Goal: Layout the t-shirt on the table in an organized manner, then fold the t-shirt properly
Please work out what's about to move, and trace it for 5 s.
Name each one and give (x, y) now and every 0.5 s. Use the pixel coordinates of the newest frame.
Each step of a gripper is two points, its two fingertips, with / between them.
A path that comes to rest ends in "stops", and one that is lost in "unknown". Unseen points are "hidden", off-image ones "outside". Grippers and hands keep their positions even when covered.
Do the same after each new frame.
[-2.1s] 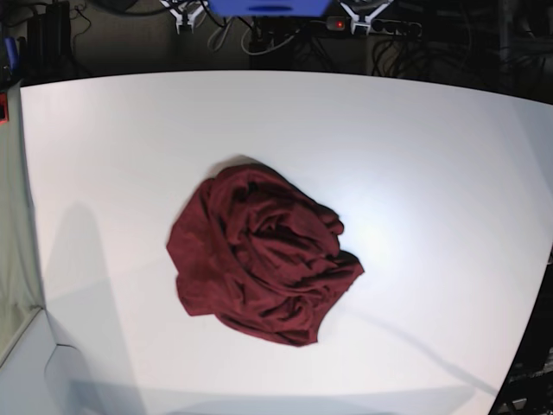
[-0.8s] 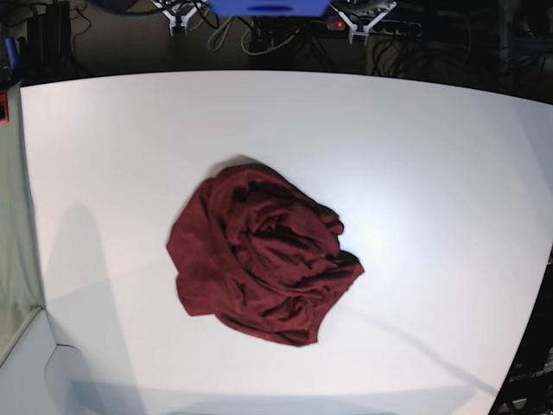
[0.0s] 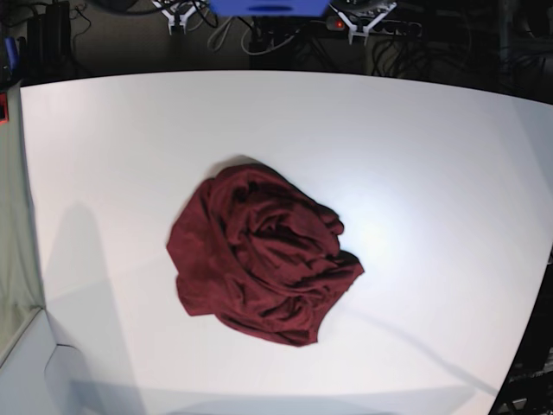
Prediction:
dark red t-shirt: (261, 256) (261, 256) (261, 256) (261, 256) (261, 256) (261, 256) (261, 256) (261, 256) (268, 261) (278, 268) (283, 265)
robot's left gripper: (349, 9)/(349, 9) (352, 9)/(352, 9) (379, 22)/(379, 22) (407, 76)/(407, 76) (407, 138)/(407, 138) (438, 242)/(394, 243) (401, 292)/(363, 294) (366, 278)/(331, 280) (346, 276)/(345, 276) (361, 331)/(359, 331) (382, 361)/(380, 362)
robot's right gripper: outside (186, 3)/(185, 3) (159, 22)/(158, 22) (152, 84)/(151, 84) (193, 137)/(192, 137) (206, 154)/(184, 158) (208, 150)/(181, 156) (207, 149)/(181, 154) (207, 153)/(181, 158) (207, 153)/(181, 158) (203, 153)/(177, 158)

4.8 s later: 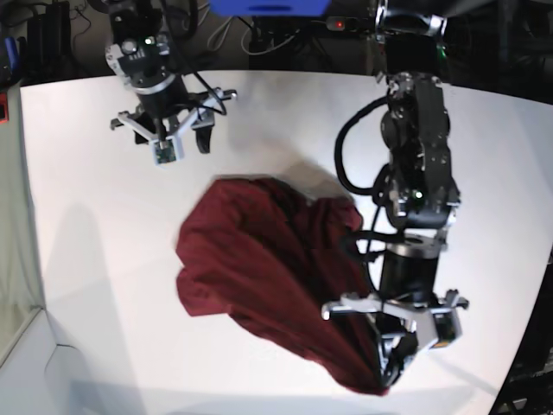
dark red t-shirt: (283, 271) (283, 254) (285, 241) (289, 236) (289, 233) (289, 233) (289, 233) (293, 238) (304, 240) (316, 231) (316, 225)
robot's left gripper: (379, 376)/(377, 376) (363, 252)/(361, 252) (366, 150)/(364, 149) (365, 128)/(364, 127) (365, 122)/(363, 122) (362, 122)/(361, 121) (363, 122)/(361, 121) (385, 150)/(383, 149) (449, 286)/(447, 286) (472, 301)/(470, 302) (454, 138)/(452, 138)
robot's right gripper: (207, 152)/(181, 157) (162, 173)/(136, 175) (208, 239)/(175, 245) (341, 225)/(303, 245) (353, 213)/(320, 234) (352, 209)/(322, 232) (340, 219)/(332, 224) (336, 269)/(333, 270) (343, 409)/(341, 410) outside (349, 270)/(348, 271)

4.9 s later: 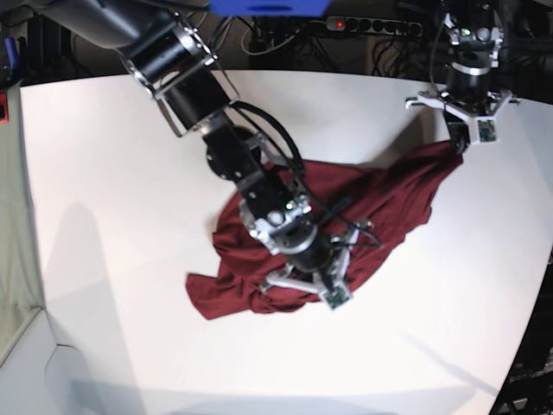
dark red t-shirt: (314, 227) (323, 217) (323, 217) (323, 217) (323, 217) (338, 227) (357, 240) (362, 240) (361, 232) (359, 223) (354, 212)
robot's left gripper: (457, 157)/(455, 157) (437, 103)/(435, 103) (428, 102)/(427, 102) (425, 102)/(423, 102) (425, 103)/(423, 103) (436, 154)/(435, 154) (520, 275)/(518, 275) (524, 350)/(522, 351) (495, 182)/(493, 182) (438, 114)/(437, 114) (332, 98)/(331, 97)
robot's right gripper: (344, 303)/(343, 304) (394, 216)/(375, 239) (401, 195)/(375, 226) (396, 193)/(373, 221) (383, 205)/(382, 207) (407, 256)/(405, 258) (399, 409)/(397, 410) outside (375, 317)/(373, 318) (414, 235)/(402, 254) (416, 194)/(398, 221)

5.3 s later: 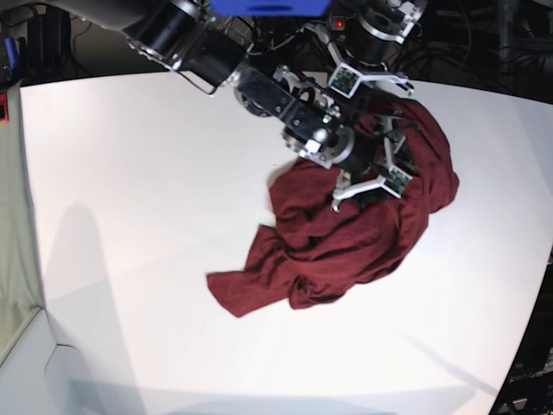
dark red t-shirt: (352, 210) (352, 210) (352, 210) (341, 226) (322, 269) (313, 285) (308, 287) (313, 281) (307, 326) (355, 314) (425, 288)
robot's left gripper: (330, 101)/(329, 100) (330, 99)/(329, 98) (331, 100)/(329, 99) (299, 181)/(297, 180) (282, 280)/(280, 279) (362, 346)/(359, 346) (386, 367)/(383, 367) outside outside outside outside
robot's right gripper: (414, 176)/(396, 202) (412, 171)/(396, 194) (374, 220)/(372, 222) (329, 323)/(326, 325) outside outside outside (206, 374)/(202, 374) (171, 328)/(168, 328) (126, 313)/(122, 313) (126, 306)/(123, 306)

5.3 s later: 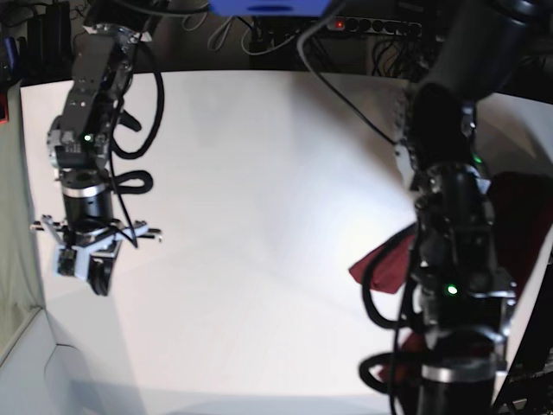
dark red t-shirt: (467, 272) (416, 271) (366, 269) (315, 268) (345, 258) (372, 249) (380, 247) stops
robot's left gripper: outside outside (186, 366)/(157, 342) (340, 280)/(312, 265) (423, 236)/(399, 226) (494, 281)/(466, 276) (358, 254)/(328, 243) (327, 247)/(298, 233) (305, 198)/(277, 184) (287, 208)/(261, 194) (290, 198)/(288, 197)
robot's right gripper: (111, 295)/(108, 294) (50, 263)/(47, 262) (49, 251)/(47, 250) (58, 249)/(55, 248) (67, 251)/(65, 250) (174, 240)/(167, 241) (234, 193)/(208, 203) (227, 185)/(202, 196) (156, 208)/(130, 214) (159, 191)/(134, 197) (159, 203)/(133, 210)

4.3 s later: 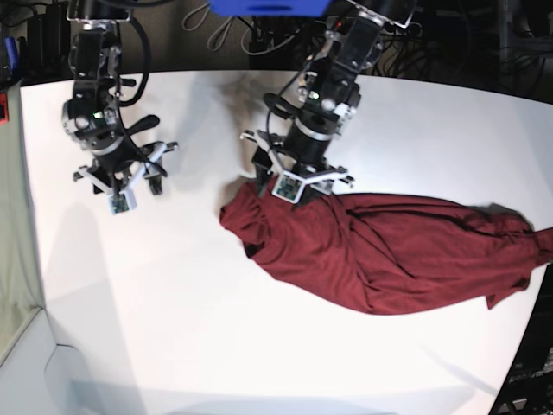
dark red t-shirt: (380, 247) (382, 247) (386, 239) (390, 227) (391, 223) (391, 223) (385, 230) (365, 252) (347, 274) (332, 296) (321, 316)
robot's left gripper: (289, 206)/(262, 192) (279, 195)/(274, 192) (299, 183)/(296, 182) (343, 124)/(340, 124) (352, 127)/(349, 126) (351, 126)/(348, 125) (349, 127)/(347, 127) (281, 217)/(277, 216) (274, 325)/(270, 324) outside outside
robot's right gripper: (159, 196)/(134, 202) (159, 190)/(135, 197) (194, 213)/(169, 225) (252, 174)/(229, 190) (256, 153)/(234, 169) (264, 159)/(242, 175) (258, 177)/(255, 179) (247, 279)/(244, 281) outside outside outside

